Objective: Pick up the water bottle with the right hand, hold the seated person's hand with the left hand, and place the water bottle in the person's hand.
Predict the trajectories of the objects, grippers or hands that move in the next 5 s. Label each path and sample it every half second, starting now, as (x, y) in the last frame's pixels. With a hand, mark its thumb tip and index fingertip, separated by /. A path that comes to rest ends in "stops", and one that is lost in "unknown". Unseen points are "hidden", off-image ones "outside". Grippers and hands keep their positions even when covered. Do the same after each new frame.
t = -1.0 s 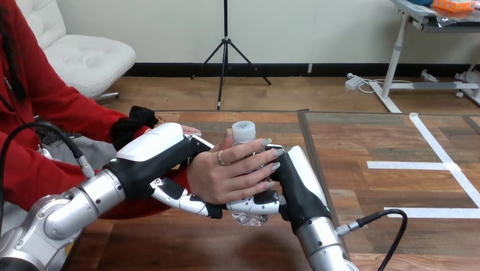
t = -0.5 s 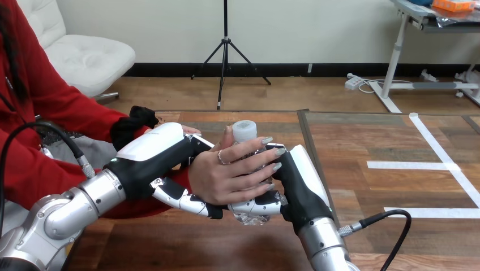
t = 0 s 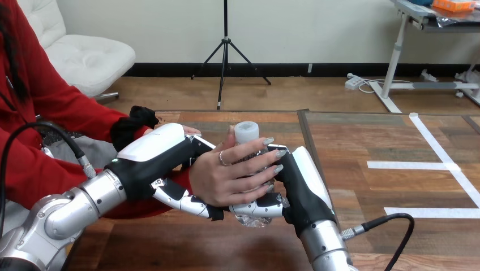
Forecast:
clear plastic water bottle: (251, 177) (252, 181) (254, 184) (255, 186) (255, 187) (254, 188) (252, 189) (251, 191) (249, 187) (251, 188) (251, 195)
left robot hand: (222, 216)/(223, 156) (222, 219)/(225, 159) (222, 222)/(227, 161) (222, 224)/(228, 163) (221, 225)/(228, 163) (222, 223)/(228, 162) (223, 220)/(229, 160) (223, 218)/(229, 157) (230, 213)/(233, 152) (232, 211)/(234, 151) (233, 213)/(238, 154)
right robot hand: (217, 205)/(245, 152) (218, 208)/(248, 155) (219, 211)/(250, 158) (219, 214)/(251, 160) (218, 215)/(251, 161) (217, 213)/(249, 157) (214, 209)/(246, 151) (211, 206)/(243, 144) (205, 190)/(242, 121) (205, 180)/(251, 103) (209, 175)/(259, 97)
person's right hand with ring: (231, 127)/(271, 141) (235, 133)/(273, 145) (239, 138)/(276, 149) (241, 143)/(274, 153) (241, 144)/(272, 154) (240, 144)/(271, 154) (237, 146)/(268, 154) (235, 147)/(265, 155) (245, 137)/(262, 151) (259, 135)/(266, 154) (264, 147)/(270, 167)

